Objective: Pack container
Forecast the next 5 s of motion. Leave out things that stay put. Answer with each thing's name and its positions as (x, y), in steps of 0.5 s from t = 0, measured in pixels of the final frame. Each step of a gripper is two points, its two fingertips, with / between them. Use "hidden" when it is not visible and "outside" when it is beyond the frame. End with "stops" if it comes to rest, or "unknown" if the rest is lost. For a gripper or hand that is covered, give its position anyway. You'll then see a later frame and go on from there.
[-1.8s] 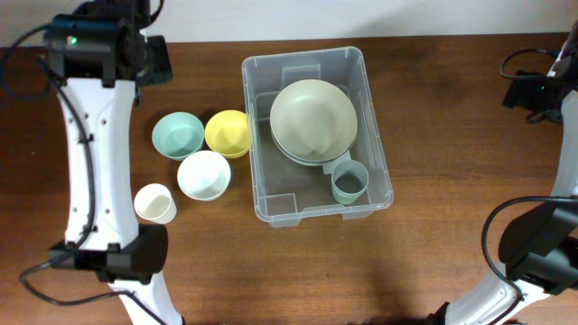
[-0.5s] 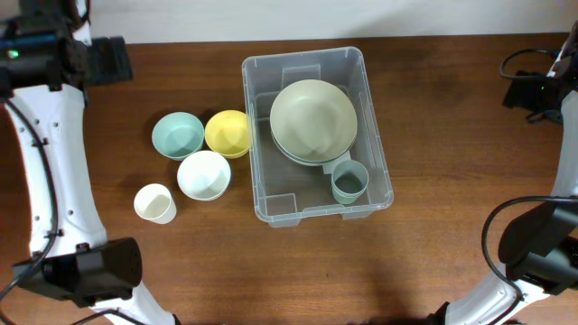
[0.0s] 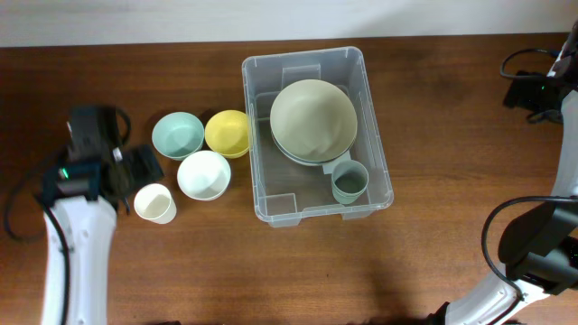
cream cup: (155, 204) (155, 204) (156, 199) (139, 139) (253, 98) (337, 153) (342, 168) (343, 167) (347, 174) stops
robot's left gripper: (99, 190)/(146, 167) (110, 219)/(145, 188) (141, 215)/(150, 207) (125, 173)/(125, 172) (254, 86)/(255, 87) (329, 142)/(330, 143) (331, 152)/(331, 153) (333, 152)/(334, 152) (329, 145)/(340, 158) (298, 94)/(323, 111) (131, 109)/(172, 100)

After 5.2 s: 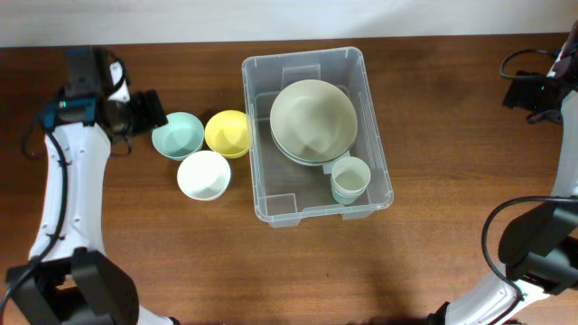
small teal bowl: (178, 135) (178, 135) (178, 139) (160, 135) (173, 110) (267, 154) (289, 181) (291, 186) stops
small yellow bowl: (229, 134) (229, 134) (229, 134) (229, 134) (229, 134) hidden hidden hidden (229, 134) (231, 134) (201, 135)
robot's left gripper: (127, 129)/(163, 115) (146, 145)/(176, 131) (164, 155)/(175, 149) (141, 161)/(141, 161) (145, 112)/(145, 112) (254, 158)/(254, 158) (268, 175)/(280, 177) (217, 122)/(233, 121) (185, 126)/(217, 121) (201, 145)/(222, 140) (180, 143)/(180, 143)

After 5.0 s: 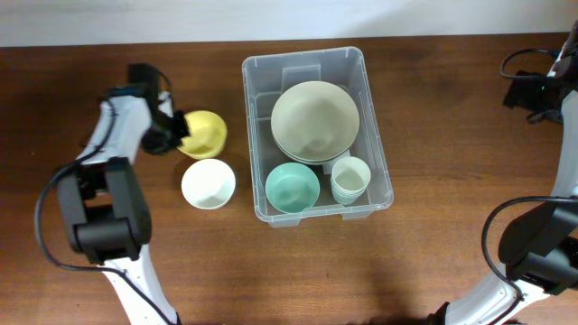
small yellow bowl: (201, 135) (228, 102) (297, 174) (294, 182) (291, 188) stops
small white bowl: (209, 183) (209, 183) (209, 183) (209, 183) (209, 183) (209, 183) (212, 183) (225, 139) (270, 133) (293, 182) (292, 185)
robot's left gripper: (180, 143)/(180, 143) (205, 106)/(205, 106) (274, 166)/(274, 166) (242, 149)/(267, 155) (166, 154)/(192, 148) (175, 203)/(198, 193) (196, 200)/(196, 200) (181, 129)/(181, 129) (253, 133)/(253, 133) (270, 163)/(283, 165) (263, 165)/(286, 168)

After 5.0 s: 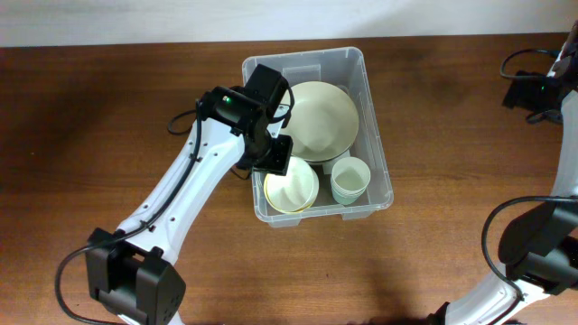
robot's left gripper: (263, 165)/(286, 168) (290, 159)/(290, 159) (313, 168)/(313, 168) (309, 168)/(323, 170) (309, 171)/(322, 173) (305, 169)/(318, 171) (303, 169)/(317, 172) (309, 160)/(309, 160) (300, 165)/(324, 170) (308, 176)/(325, 181) (303, 188)/(320, 192)

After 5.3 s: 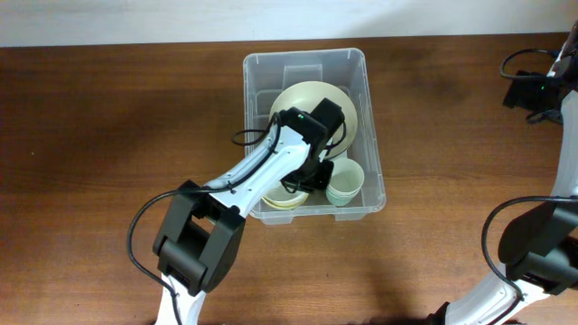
robot's left gripper: (308, 189)/(310, 189) (306, 184)/(309, 185) (298, 182)/(300, 183) (299, 176)/(301, 177) (282, 171)/(315, 181) (246, 99)/(284, 103) (123, 73)/(171, 56) (116, 79)/(163, 61) stops
robot's right gripper: (515, 101)/(565, 117) (515, 101)/(565, 117) (515, 101)/(565, 117) (515, 101)/(565, 117) (515, 101)/(565, 117) (515, 101)/(565, 117) (515, 101)/(565, 117) (515, 101)/(565, 117) (512, 97)/(562, 112) (478, 100)/(563, 91) (471, 228)/(542, 220)

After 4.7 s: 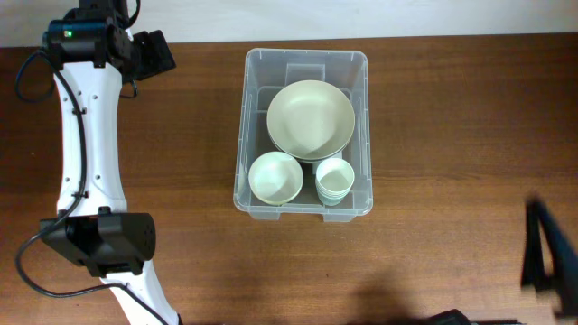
robot's left gripper: (117, 79)/(164, 61) (117, 79)/(164, 61) (117, 79)/(164, 61) (117, 79)/(164, 61) (117, 79)/(164, 61) (117, 92)/(164, 74) (1, 186)/(78, 150) (45, 279)/(108, 250) (125, 199)/(171, 186) (137, 211)/(183, 202) (137, 210)/(185, 204)
robot's right gripper: (525, 195)/outside (438, 186)/(499, 179) (411, 190)/(458, 187) (409, 197)/(455, 197) stops

